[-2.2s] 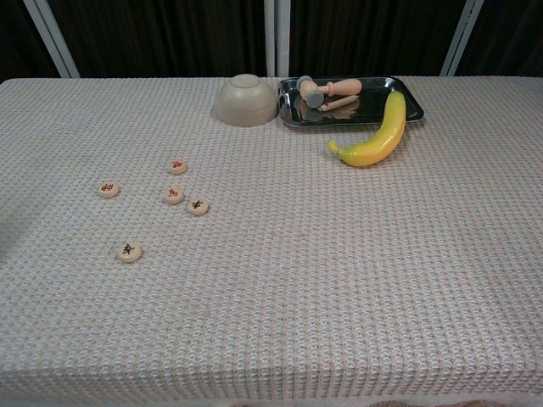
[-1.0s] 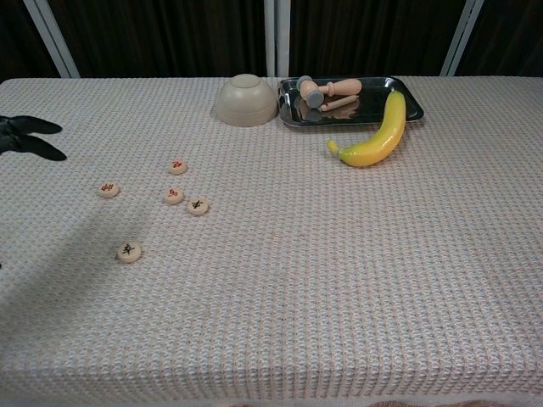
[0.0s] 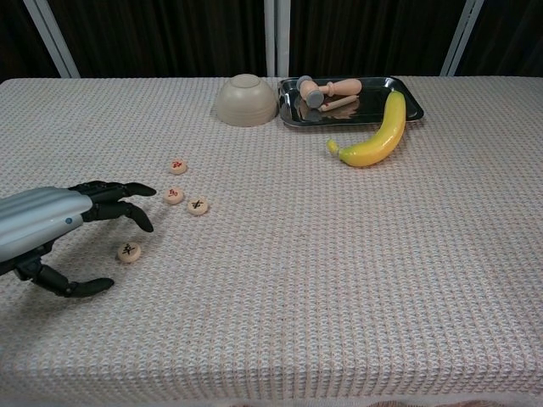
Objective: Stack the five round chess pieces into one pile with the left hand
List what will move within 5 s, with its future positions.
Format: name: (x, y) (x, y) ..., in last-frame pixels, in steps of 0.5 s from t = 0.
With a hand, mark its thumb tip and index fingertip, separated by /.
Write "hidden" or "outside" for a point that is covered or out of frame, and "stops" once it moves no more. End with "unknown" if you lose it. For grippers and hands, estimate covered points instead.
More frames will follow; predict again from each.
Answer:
round wooden chess piece with black character: (129, 252) (129, 252) (129, 252) (129, 249) (123, 220) (111, 182) (105, 183) (106, 184) (107, 184) hidden hidden
left robot hand: (113, 282)/(152, 231) (119, 270)/(146, 243) (121, 266)/(143, 245) (124, 261)/(142, 244) (120, 230)/(136, 215) (108, 192)/(123, 178) (103, 193)/(115, 179) (104, 192)/(117, 179) (106, 191)/(123, 172) (149, 189)/(170, 166) (167, 202)/(187, 180)

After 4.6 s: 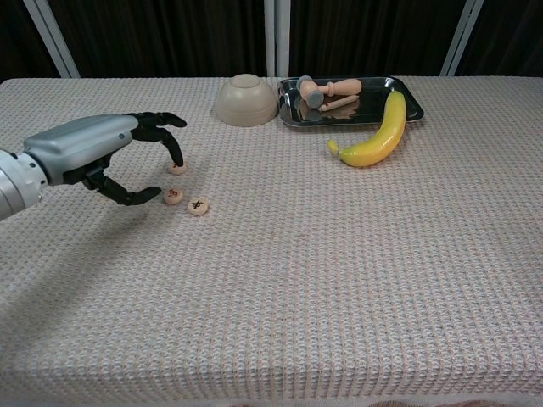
round wooden chess piece with red character: (173, 196) (173, 196) (173, 196) (168, 191) (149, 183) (114, 173) (108, 177) (104, 179) (104, 179) hidden hidden
left robot hand: (160, 189)/(181, 165) (169, 205)/(188, 183) (168, 208)/(185, 191) (165, 201)/(178, 186) (148, 191)/(159, 178) (112, 183)/(124, 169) (106, 186)/(119, 174) (101, 187)/(114, 174) (103, 186)/(118, 171) (152, 200)/(171, 180) (188, 215)/(208, 192)

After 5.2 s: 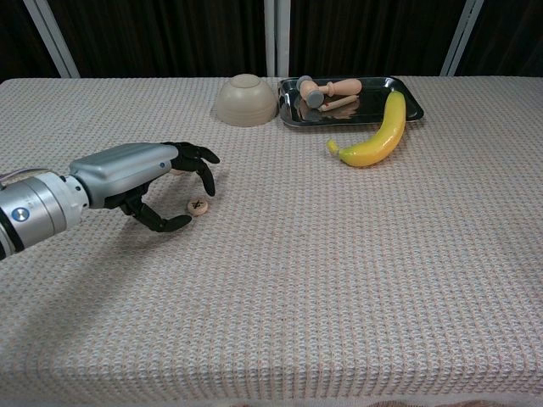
round wooden chess piece with black character: (198, 206) (197, 207) (194, 210) (176, 199) (137, 168) (114, 165) (102, 170) stops
left robot hand: (191, 218)/(212, 195) (188, 219)/(207, 200) (189, 220)/(204, 205) (174, 208)/(186, 196) (134, 178)/(147, 166) (111, 175)/(124, 162) (100, 179)/(112, 166) (98, 183)/(110, 171) (98, 180)/(117, 161) (148, 165)/(166, 144) (181, 172)/(193, 154)

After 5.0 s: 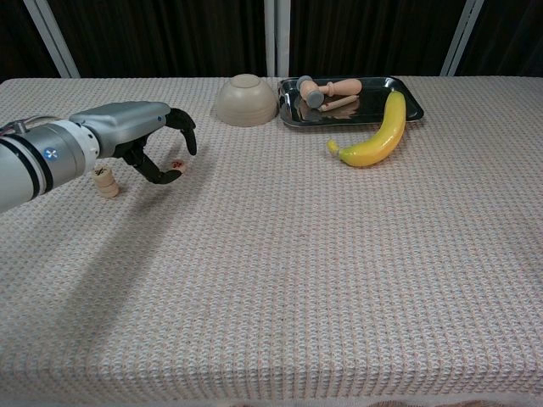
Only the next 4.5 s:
round wooden chess piece with red character: (177, 167) (177, 167) (176, 168) (172, 166) (154, 147) (102, 156) (97, 165) stops
left robot hand: (181, 172)/(193, 154) (175, 176)/(187, 157) (172, 178)/(182, 162) (171, 174)/(176, 160) (152, 155)/(159, 141) (99, 165)/(108, 151) (94, 174)/(103, 159) (95, 175)/(103, 159) (94, 176)/(103, 162) (91, 171)/(105, 156)

